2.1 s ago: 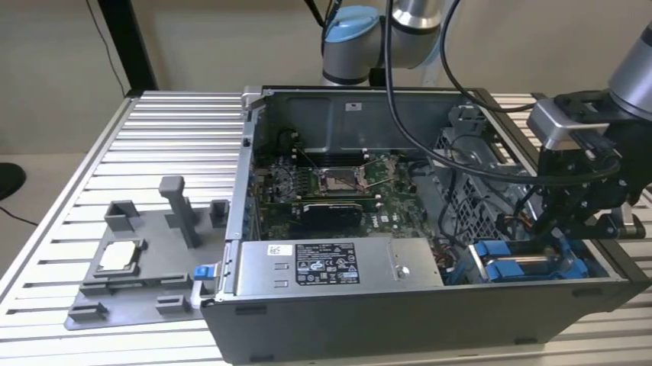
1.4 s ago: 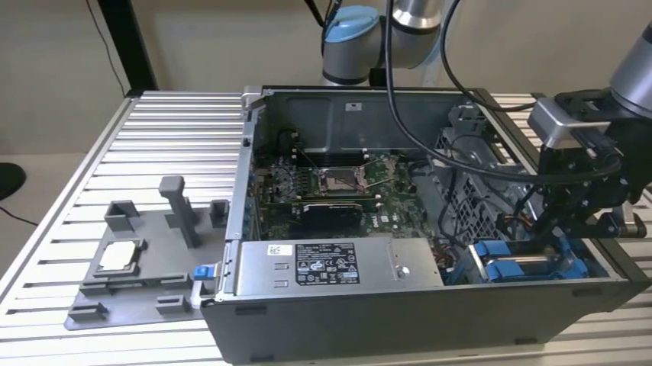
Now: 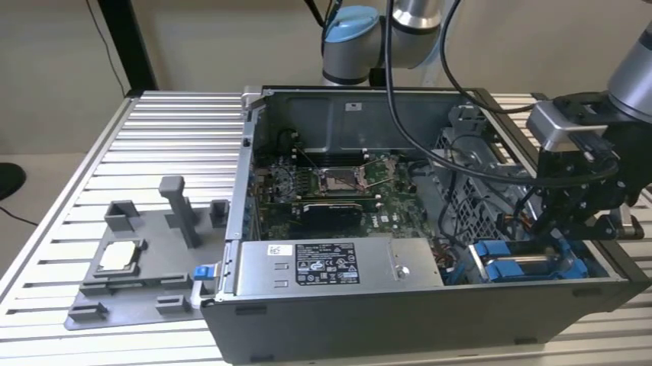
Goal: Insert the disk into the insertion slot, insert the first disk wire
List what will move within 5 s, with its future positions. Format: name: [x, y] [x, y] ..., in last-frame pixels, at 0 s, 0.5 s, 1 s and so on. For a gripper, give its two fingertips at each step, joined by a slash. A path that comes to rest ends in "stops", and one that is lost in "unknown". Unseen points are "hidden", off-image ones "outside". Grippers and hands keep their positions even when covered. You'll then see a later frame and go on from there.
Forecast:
gripper: [541, 235]/[541, 235] [540, 237]/[540, 237] [539, 237]/[539, 237] [539, 237]/[539, 237] [529, 201]/[568, 260] [532, 196]/[573, 255] [536, 190]/[578, 249] [539, 186]/[582, 245] [542, 183]/[584, 242] [552, 180]/[594, 239] [552, 171]/[590, 230]

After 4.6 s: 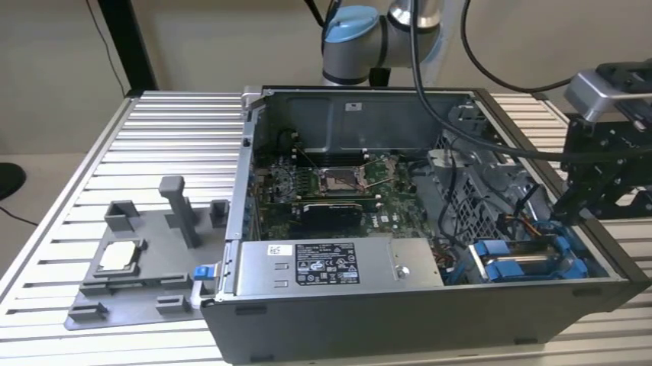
gripper: [552, 179]/[594, 237] [552, 170]/[589, 229] [551, 171]/[588, 230] [549, 174]/[585, 233] [547, 178]/[582, 237] [546, 177]/[580, 236] [545, 176]/[579, 235] [546, 177]/[580, 235] [555, 210]/[555, 210] stops

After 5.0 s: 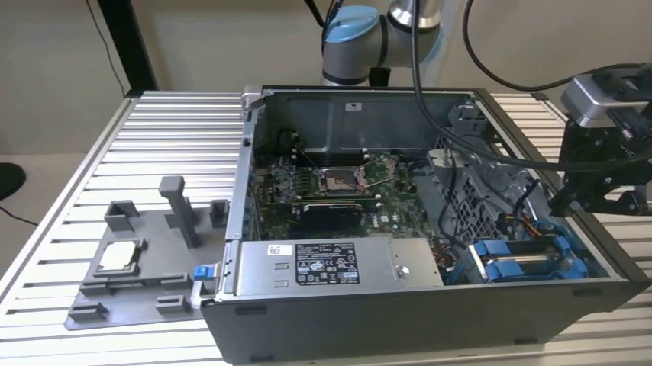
black disk power cable: [523, 213] [522, 214] [521, 216] [518, 216] [516, 217] [513, 218] stops
gripper: [558, 207]/[558, 207] [557, 211]/[557, 211] [555, 217]/[555, 217] [548, 218]/[548, 218] [540, 219]/[540, 219] [529, 220]/[529, 220] [532, 225]/[532, 225] stops

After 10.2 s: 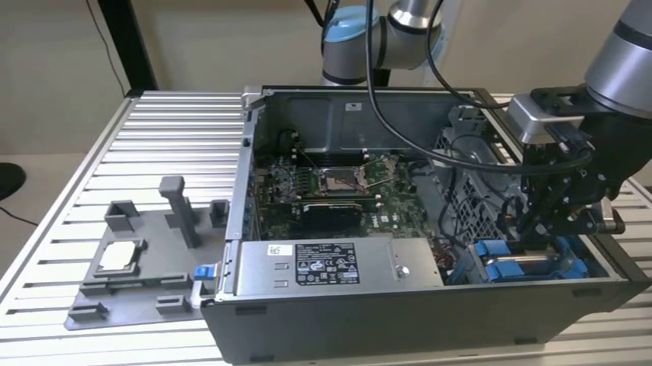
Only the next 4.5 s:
gripper: [528, 233]/[528, 233] [527, 233]/[527, 233] [526, 234]/[526, 234] [526, 235]/[526, 235] [524, 237]/[524, 237] [523, 238]/[523, 238] [523, 238]/[523, 238] [518, 195]/[557, 253] [527, 182]/[569, 241] [535, 169]/[582, 228]

